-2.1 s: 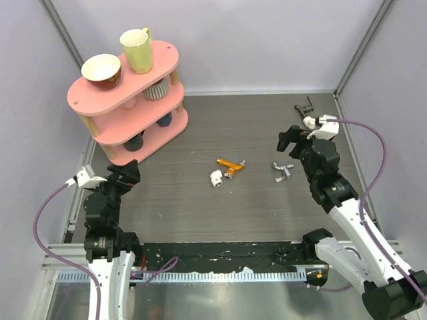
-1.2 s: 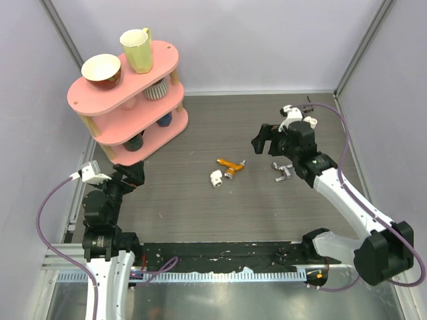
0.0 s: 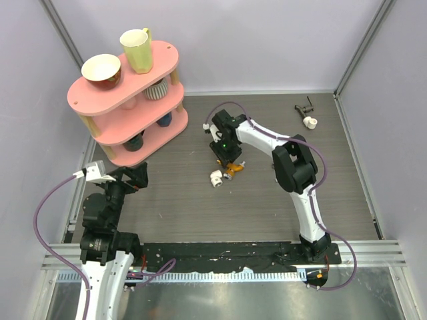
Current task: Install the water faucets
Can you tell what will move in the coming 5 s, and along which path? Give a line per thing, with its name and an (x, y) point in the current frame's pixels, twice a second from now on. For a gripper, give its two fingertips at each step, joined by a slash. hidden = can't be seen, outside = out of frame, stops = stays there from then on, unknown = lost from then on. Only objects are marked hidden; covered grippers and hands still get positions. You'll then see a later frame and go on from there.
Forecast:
orange faucet: (231, 167) (230, 164) (235, 150) (243, 142) (244, 143) (243, 141) (216, 127) (212, 129) (215, 132) (213, 133) (204, 136)
robot's left gripper: (123, 167)/(145, 162) (125, 166)/(146, 161) (144, 155)/(161, 150) (189, 150)/(204, 149) (226, 147)/(241, 149) (243, 148)/(247, 148) (221, 134)/(224, 133) (213, 137)/(214, 136) (217, 142)/(217, 141) (215, 140)/(215, 138) (208, 135)/(208, 132)
robot's right gripper: (225, 168)/(231, 163) (227, 167)/(230, 165) (234, 136)/(239, 136) (246, 138)/(250, 141) (246, 141)/(249, 146) (246, 139)/(248, 143) (245, 128)/(258, 141) (232, 134)/(243, 127) (225, 138)/(227, 130) (223, 132)/(223, 129) (214, 136)/(216, 134)

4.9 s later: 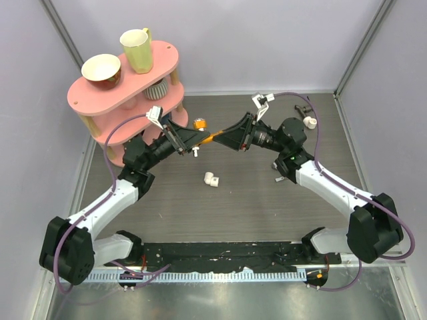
orange faucet: (204, 137) (206, 133) (203, 136) (202, 137) (178, 139) (160, 155) (157, 164) (159, 154) (165, 153) stops
white elbow pipe fitting: (211, 179) (211, 179) (211, 179) (211, 179) (211, 179) (211, 179) (211, 180) (233, 182) (243, 188) stops
robot's left gripper: (208, 135)/(208, 132) (210, 137)/(210, 133) (208, 135)/(208, 132) (208, 135)/(208, 133) (183, 137)/(184, 135) (161, 152)/(163, 150) (158, 163)/(162, 162) (160, 154)/(165, 153) (167, 152)/(172, 152) stops
robot's right gripper: (214, 137)/(216, 134) (216, 134)/(218, 131) (212, 139)/(214, 136) (211, 139)/(213, 136) (211, 146)/(220, 139) (211, 172)/(224, 162) (210, 186)/(218, 177) (229, 183)/(238, 178) (235, 192)/(252, 190) (216, 200)/(232, 197) (232, 187)/(249, 186)

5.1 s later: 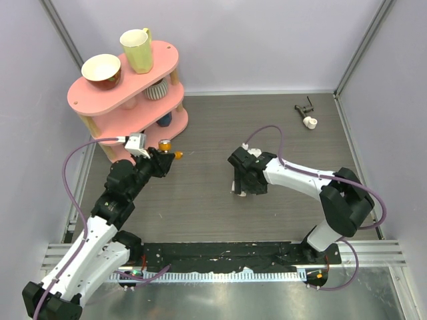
orange faucet: (166, 153) (168, 155) (168, 155) (170, 155) (178, 153) (190, 142) (200, 132) (207, 131) (210, 130) stops
white elbow pipe fitting: (240, 189) hidden hidden hidden hidden (240, 147) (239, 131) stops
robot's left gripper: (168, 153)/(173, 153) (169, 153)/(175, 154) (170, 154)/(175, 154) (170, 154)/(175, 154) (177, 152)/(182, 153) (196, 141)/(198, 140) (204, 128)/(205, 127) (212, 128)/(213, 127) (215, 127)/(215, 126) stops
robot's right gripper: (241, 193)/(257, 193) (237, 191)/(252, 191) (240, 189)/(254, 184) (240, 187)/(249, 184) (243, 183)/(252, 180) (242, 148)/(252, 146) (239, 138)/(250, 135) (241, 134)/(252, 130) stops

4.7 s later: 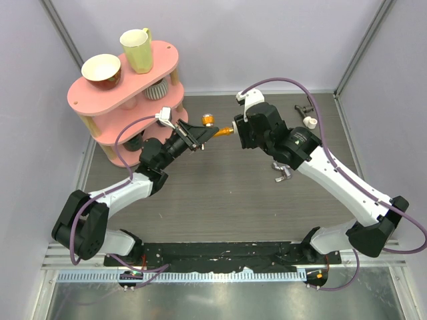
orange faucet: (211, 131) (212, 131) (212, 130) (212, 131) (214, 132) (215, 134) (216, 135) (218, 139) (221, 145) (223, 152) (223, 157)
white elbow pipe fitting: (242, 129) (241, 131) (241, 131) (242, 131) (243, 132) (243, 134) (244, 135) (245, 140) (245, 144) (245, 149) (244, 152)
robot's left gripper: (216, 129)/(217, 127) (217, 128)/(218, 127) (217, 128)/(218, 127) (217, 128)/(218, 127) (219, 130)/(220, 129) (220, 130)/(220, 130) (221, 132)/(222, 134) (223, 140)/(225, 143) (222, 146)/(225, 151) (223, 153)/(225, 160) (222, 156)/(225, 163)
robot's right gripper: (242, 135)/(252, 131) (242, 137)/(252, 132) (242, 137)/(252, 133) (241, 138)/(252, 133) (243, 139)/(253, 135) (244, 140)/(254, 135) (246, 141)/(256, 137) (248, 146)/(258, 142) (247, 151)/(257, 146) (248, 157)/(257, 153) (248, 159)/(257, 154)

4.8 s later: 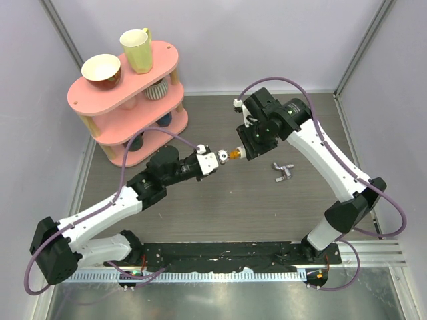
orange faucet: (224, 157) (220, 157) (213, 155) (204, 144) (201, 130) (201, 123) (201, 118) (198, 112) stops
white elbow pipe fitting: (246, 152) (242, 153) (235, 157) (227, 154) (231, 138) (232, 130) (232, 125) (230, 120) (230, 118) stops
robot's left gripper: (222, 156)/(225, 163) (221, 157)/(225, 163) (213, 159)/(217, 162) (206, 142)/(208, 142) (205, 126)/(205, 125) (206, 121)/(205, 120) (206, 118)/(205, 118) (205, 108)/(205, 111) (203, 110)/(203, 112) (197, 109)/(197, 108) (202, 115)/(202, 112)
robot's right gripper: (248, 159)/(257, 154) (247, 156)/(257, 151) (232, 143)/(251, 135) (242, 155)/(259, 145) (235, 149)/(247, 134) (230, 140)/(238, 126) (228, 133)/(231, 128) (226, 123)/(227, 124) (223, 117)/(224, 122) (228, 125)/(239, 118) (241, 136)/(256, 114)

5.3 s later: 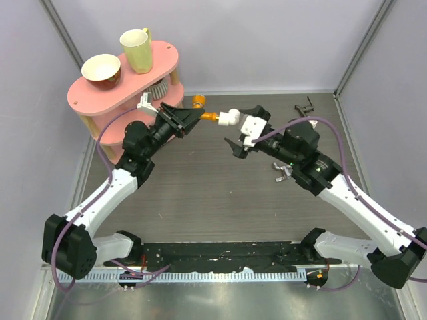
orange faucet: (198, 113) (200, 117) (200, 117) (198, 116) (192, 119) (194, 126) (191, 127) (195, 127) (193, 123) stops
white elbow pipe fitting: (229, 117) (230, 124) (229, 127) (228, 129) (222, 128) (224, 137) stops
robot's left gripper: (203, 112)/(203, 109) (204, 117)/(204, 114) (205, 116)/(205, 113) (203, 116)/(203, 117) (196, 116)/(198, 121) (197, 123)/(198, 124) (194, 126)/(195, 123) (198, 126)/(198, 123) (198, 125)/(198, 122) (196, 116)/(198, 119) (195, 116)/(197, 121)
robot's right gripper: (227, 137)/(240, 110) (225, 132)/(235, 108) (225, 130)/(231, 115) (222, 137)/(228, 123) (216, 135)/(216, 132) (220, 127)/(223, 122) (229, 141)/(240, 121) (218, 150)/(227, 125) (218, 142)/(222, 129) (214, 137)/(217, 131) (216, 128)/(215, 128)

